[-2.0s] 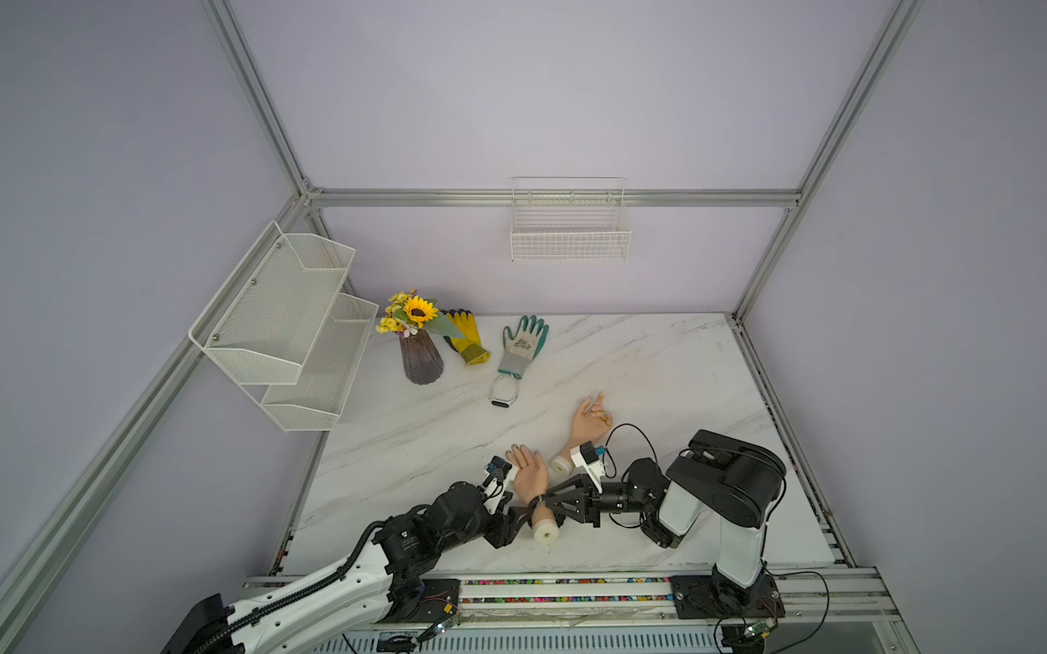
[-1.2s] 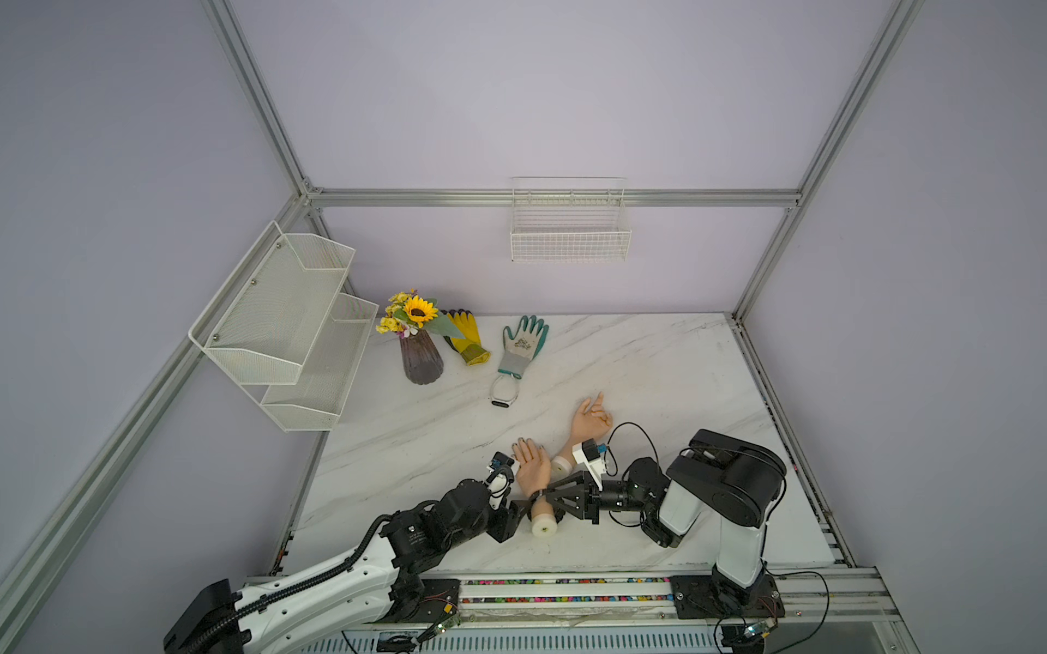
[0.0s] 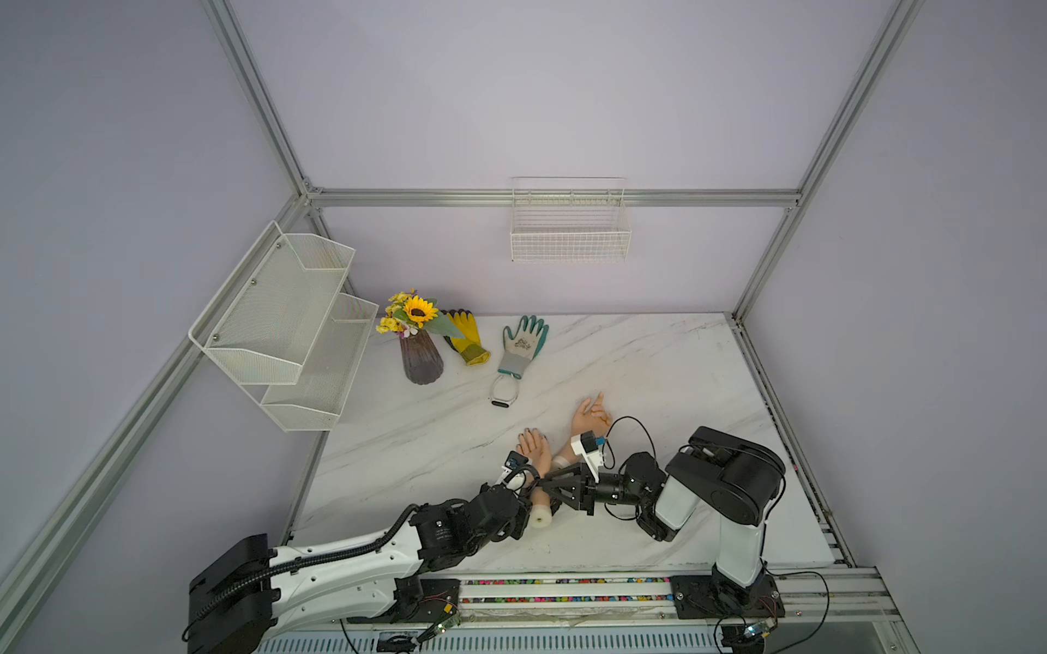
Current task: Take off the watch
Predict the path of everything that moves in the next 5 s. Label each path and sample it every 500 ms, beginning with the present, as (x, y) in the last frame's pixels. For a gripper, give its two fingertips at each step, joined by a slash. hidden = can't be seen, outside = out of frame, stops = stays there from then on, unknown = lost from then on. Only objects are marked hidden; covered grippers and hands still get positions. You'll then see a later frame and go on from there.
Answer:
black wristwatch: (540, 487) (545, 476) (557, 473) (552, 471) (544, 471) hidden (523, 479) (519, 483) stops
mannequin hand with straight fingers: (537, 473) (544, 462) (558, 456) (551, 453) (535, 453) (529, 460) (513, 462) (504, 466) (496, 469) (491, 470) (488, 469)
robot's left gripper: (526, 490)/(527, 491) (528, 477)/(529, 478) (543, 474)/(545, 475) (531, 471)/(532, 472) (532, 473)/(533, 473) (528, 474)/(529, 475) (512, 464)/(513, 465) (511, 446)/(521, 454) (493, 419)/(535, 440) (448, 449)/(493, 442) (436, 467)/(480, 455)
robot's right gripper: (544, 489)/(545, 481) (543, 479)/(548, 468) (552, 506)/(572, 477) (530, 507)/(568, 484) (534, 492)/(561, 477) (532, 495)/(548, 481) (517, 494)/(530, 479) (518, 494)/(531, 480) (512, 506)/(531, 476) (490, 499)/(508, 461) (496, 496)/(514, 458)

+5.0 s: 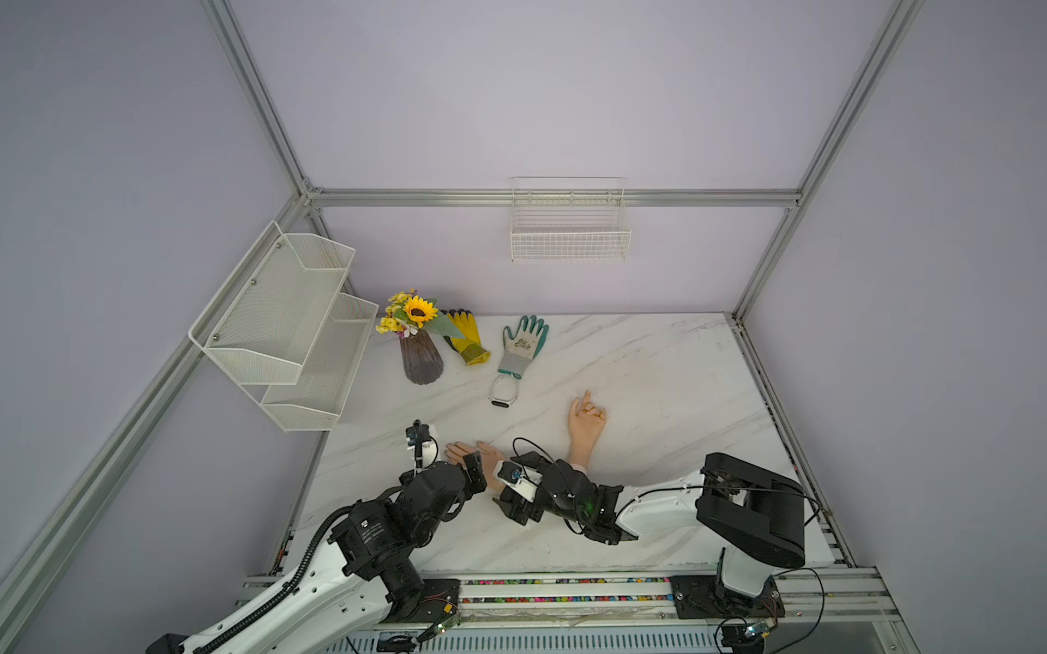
black wristwatch: (512, 487) (522, 481) (523, 484) (522, 478) (522, 476) (522, 473) (524, 469) (527, 469) (527, 469) (519, 484) (516, 487)
robot's left gripper: (436, 467)/(480, 455) (445, 470)/(489, 462) (488, 484)/(525, 492) (507, 474)/(535, 485) (520, 471)/(527, 474) (514, 471)/(517, 472) (482, 454)/(522, 458) (519, 425)/(561, 433) (527, 451)/(547, 456) (521, 462)/(531, 465) (508, 445)/(531, 448)
robot's right gripper: (495, 497)/(513, 459) (509, 469)/(514, 460) (518, 458)/(519, 456) (512, 459)/(513, 458) (509, 460)/(510, 459) (531, 441)/(546, 420) (526, 455)/(543, 438) (542, 463)/(559, 446) (543, 475)/(559, 458) (540, 476)/(555, 460) (528, 496)/(542, 472)

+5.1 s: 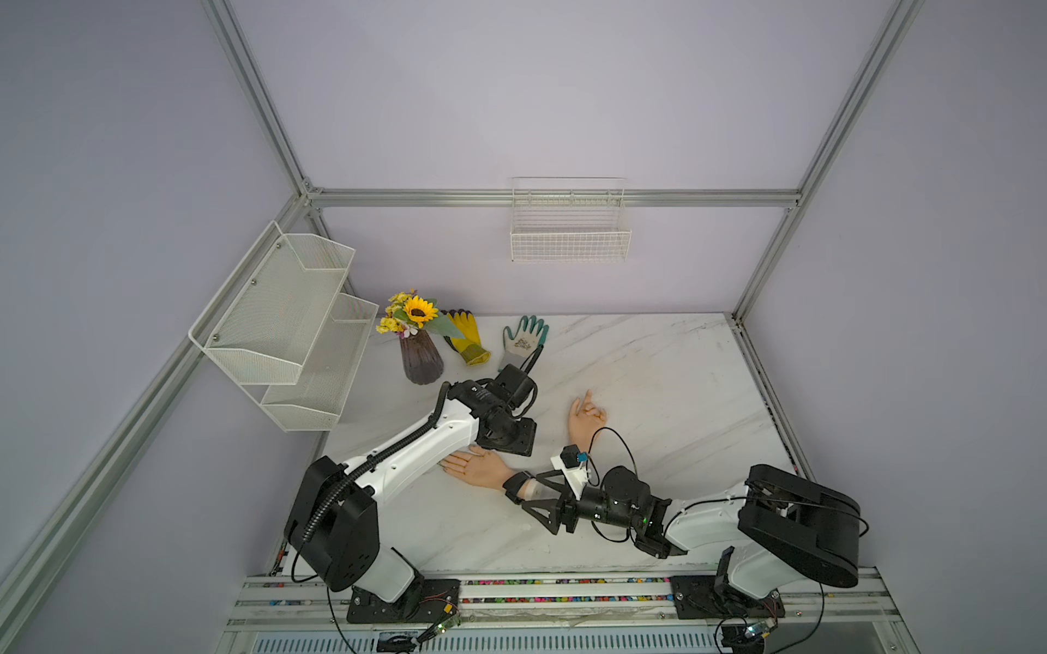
robot's left gripper: (507, 443)/(533, 447) (508, 462)/(537, 469) (500, 470)/(526, 478) (506, 470)/(530, 477) (513, 468)/(528, 475) (519, 471)/(527, 475) stops
robot's right gripper: (524, 502)/(538, 477) (522, 499)/(537, 480) (522, 492)/(534, 479) (522, 491)/(534, 478) (522, 492)/(534, 479) (522, 492)/(534, 479) (520, 494)/(531, 481) (531, 473)/(548, 451) (557, 404)/(577, 377) (546, 461)/(543, 434) (536, 473)/(531, 452)

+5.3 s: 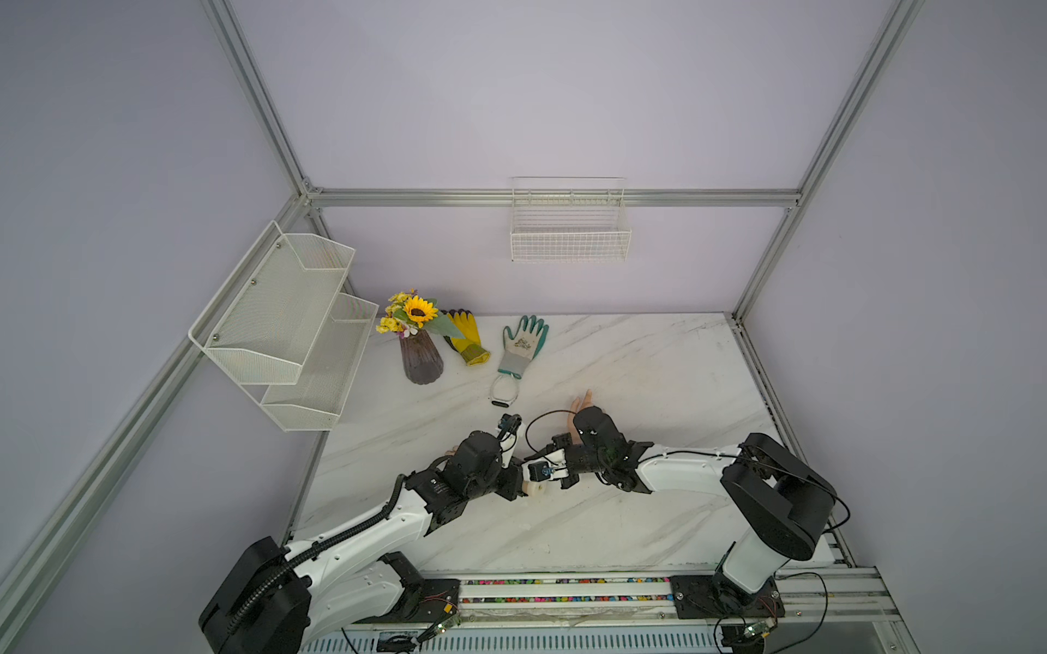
black wristwatch: (517, 479) (513, 470) (516, 465) (518, 456) (524, 441) (527, 405) (526, 345) (524, 368) stops
mannequin hand with straight fingers: (491, 469) (488, 465) (485, 463) (481, 456) (468, 441) stops
robot's left gripper: (523, 463)/(530, 467) (509, 452)/(517, 454) (506, 449)/(514, 451) (497, 448)/(506, 450) (487, 448)/(516, 453) (480, 437)/(519, 443) (452, 435)/(496, 431) (443, 426)/(488, 418) (401, 400)/(450, 393) (387, 407)/(432, 401) (389, 403)/(430, 397)
robot's right gripper: (528, 470)/(526, 459) (516, 452)/(517, 451) (516, 451)/(517, 449) (533, 438)/(534, 437) (533, 431)/(534, 430) (544, 383)/(545, 383) (540, 350)/(542, 351) (536, 373)/(548, 376) (650, 315)/(688, 329) (718, 365)/(760, 384) (708, 360)/(749, 374)

